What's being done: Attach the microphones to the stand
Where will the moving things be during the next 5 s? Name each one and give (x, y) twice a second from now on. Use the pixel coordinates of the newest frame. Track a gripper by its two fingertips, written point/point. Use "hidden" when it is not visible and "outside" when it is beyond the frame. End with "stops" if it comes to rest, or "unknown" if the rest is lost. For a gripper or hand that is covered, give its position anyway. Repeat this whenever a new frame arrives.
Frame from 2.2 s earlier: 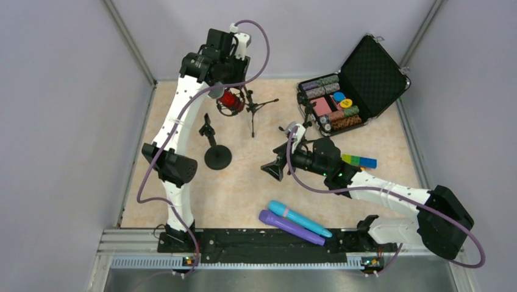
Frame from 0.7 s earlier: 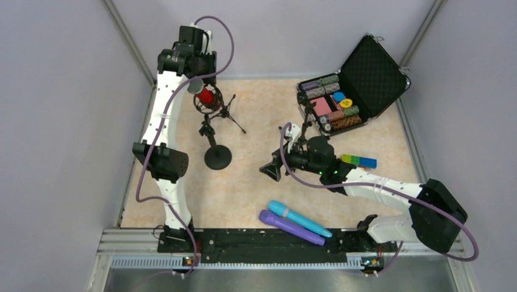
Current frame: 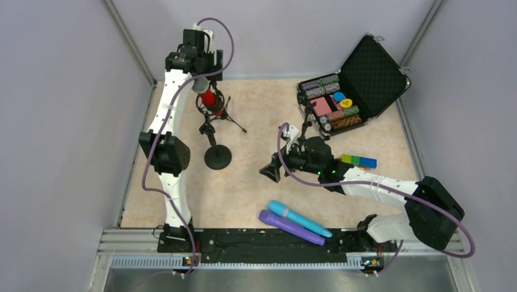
red microphone on shock-mount tripod: (211, 100) (226, 115) stops
black round-base microphone stand: (215, 148) (215, 148) (215, 148) (215, 148) (215, 148) (215, 148) (215, 149) (215, 150) (216, 151) (232, 148) (254, 145)
robot's left gripper: (201, 77)/(219, 78) (197, 76)/(219, 76) (198, 70)/(218, 66) (195, 66)/(213, 58) (188, 112)/(208, 105) (187, 132)/(208, 125) (199, 135)/(222, 132) (207, 135)/(215, 134) (206, 137)/(215, 137) (215, 138)/(225, 141) (239, 128)/(247, 135)
robot's right gripper: (260, 171)/(271, 158) (259, 171)/(270, 158) (259, 172)/(270, 159) (258, 171)/(269, 158) (257, 166)/(268, 154) (253, 144)/(265, 134) (256, 140)/(268, 131) (256, 140)/(268, 131) (257, 139)/(268, 131) (259, 138)/(271, 130) (272, 136)/(285, 127)

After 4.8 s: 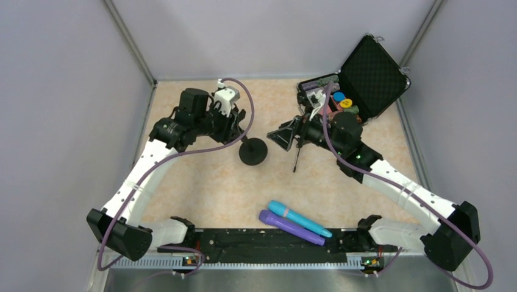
black round-base microphone stand: (249, 143) (263, 151) (262, 157) stops
robot's left gripper: (232, 130)/(240, 135) (253, 134)/(258, 142) (258, 140)/(259, 151) (258, 135)/(259, 154) (262, 114)/(265, 141) (247, 76)/(267, 103) (207, 104)/(235, 106) (206, 147)/(229, 142) (210, 164)/(231, 156) (202, 158)/(226, 153) (196, 158)/(221, 154)
robot's right gripper: (268, 134)/(280, 125) (279, 146)/(292, 138) (282, 158)/(296, 151) (283, 163)/(298, 156) (284, 165)/(298, 158) (284, 168)/(299, 161) (284, 169)/(299, 163) (288, 185)/(301, 177) (292, 203)/(303, 192) (288, 215)/(299, 202) (281, 222)/(294, 204)

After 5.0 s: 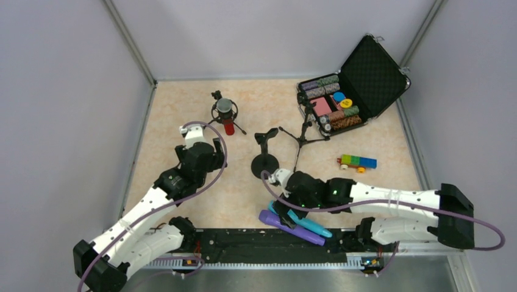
purple microphone: (291, 227) (291, 226) (294, 220) (296, 214) (296, 214) (295, 216) (293, 217) (291, 217) (281, 212) (273, 196) (289, 176)
turquoise microphone: (299, 219) (300, 218) (304, 214) (307, 208) (307, 208) (308, 207) (308, 207) (307, 209) (304, 213) stops
robot's left gripper: (196, 158)/(221, 154) (196, 160)/(220, 156) (194, 160)/(218, 156) (193, 159)/(217, 155) (189, 157)/(214, 157) stops
robot's right gripper: (281, 222)/(294, 204) (282, 227)/(295, 205) (282, 216)/(296, 197) (278, 209)/(294, 189) (270, 215)/(282, 196) (277, 218)/(287, 203) (282, 218)/(290, 207) (281, 215)/(286, 208) (276, 214)/(280, 207) (259, 202)/(263, 194) (281, 175)/(287, 168)

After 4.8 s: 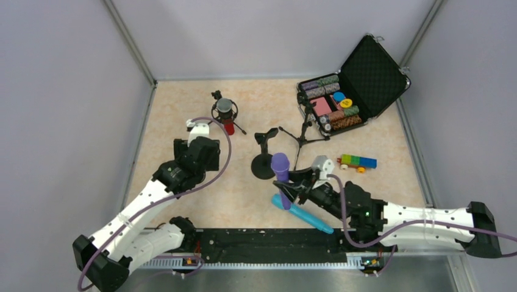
black round-base microphone stand: (265, 156) (265, 156) (265, 156) (265, 156) (265, 156) (265, 156) (265, 156) (265, 154) (257, 156) (254, 165) (254, 169)
purple microphone: (283, 179) (301, 169) (278, 179) (261, 182) (287, 157) (295, 149) (294, 148) (293, 148) (292, 135) (287, 129) (286, 128)
robot's left gripper: (186, 157)/(210, 158) (201, 148)/(225, 149) (214, 143)/(235, 146) (217, 150)/(238, 153) (234, 147)/(251, 160) (252, 133)/(267, 150) (258, 130)/(271, 149) (263, 133)/(268, 142) (257, 138)/(262, 145) (254, 147)/(259, 156) (252, 151)/(257, 161)
robot's right gripper: (275, 179)/(280, 172) (293, 167)/(298, 161) (267, 175)/(273, 168) (253, 187)/(254, 178) (280, 157)/(281, 149) (288, 147)/(290, 140) (287, 146)/(289, 139) (285, 146)/(288, 140) (284, 131)/(289, 126) (280, 128)/(285, 122) (277, 128)/(281, 121)

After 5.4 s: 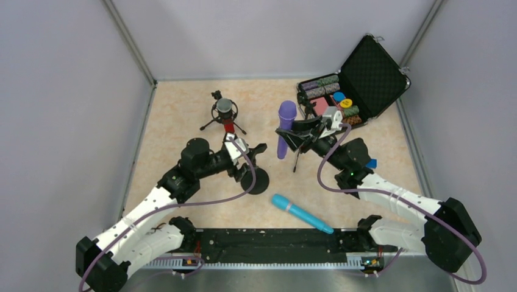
black round-base microphone stand: (254, 170) (254, 170) (254, 170) (254, 166) (254, 165) (254, 166) (254, 168) (252, 153) (249, 120) (249, 114) (251, 113)
purple microphone: (285, 127) (286, 129) (278, 124) (274, 123) (270, 125) (268, 127) (267, 127) (264, 130) (259, 135) (264, 132) (273, 132)
robot's left gripper: (248, 146)/(258, 165) (245, 137)/(258, 158) (248, 136)/(260, 159) (253, 146)/(255, 150) (251, 145)/(255, 153) (250, 144)/(255, 153) (246, 139)/(257, 160) (247, 150)/(251, 157) (251, 154)/(251, 154) (246, 144)/(255, 158) (251, 131)/(263, 148)
robot's right gripper: (278, 127)/(282, 121) (278, 129)/(283, 122) (271, 124)/(275, 117) (267, 124)/(272, 117) (263, 125)/(267, 118) (258, 128)/(262, 120) (258, 128)/(262, 120) (257, 128)/(261, 121) (250, 134)/(253, 128) (256, 127)/(260, 121) (264, 128)/(269, 122)

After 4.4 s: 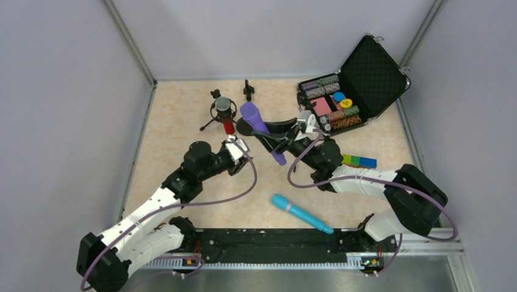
black round-base microphone stand: (248, 115) (251, 113) (251, 113) (251, 113) (249, 113) (244, 112) (246, 115) (252, 128) (254, 140) (257, 147) (259, 151)
purple microphone: (262, 132) (271, 132) (283, 134) (295, 137) (301, 139) (303, 139) (305, 139) (308, 139) stops
robot's left gripper: (247, 148)/(253, 157) (249, 133)/(262, 149) (255, 120)/(267, 137) (257, 103)/(270, 120) (249, 110)/(259, 126) (256, 120)/(258, 122) (262, 129)/(263, 132) (266, 143)/(266, 146) (266, 158)/(267, 161) (271, 163)/(272, 166) (273, 170)/(274, 173)
robot's right gripper: (253, 130)/(257, 123) (261, 127)/(266, 121) (281, 126)/(287, 120) (291, 133)/(297, 128) (292, 133)/(299, 129) (293, 133)/(299, 128) (297, 132)/(303, 127) (299, 132)/(306, 127) stops

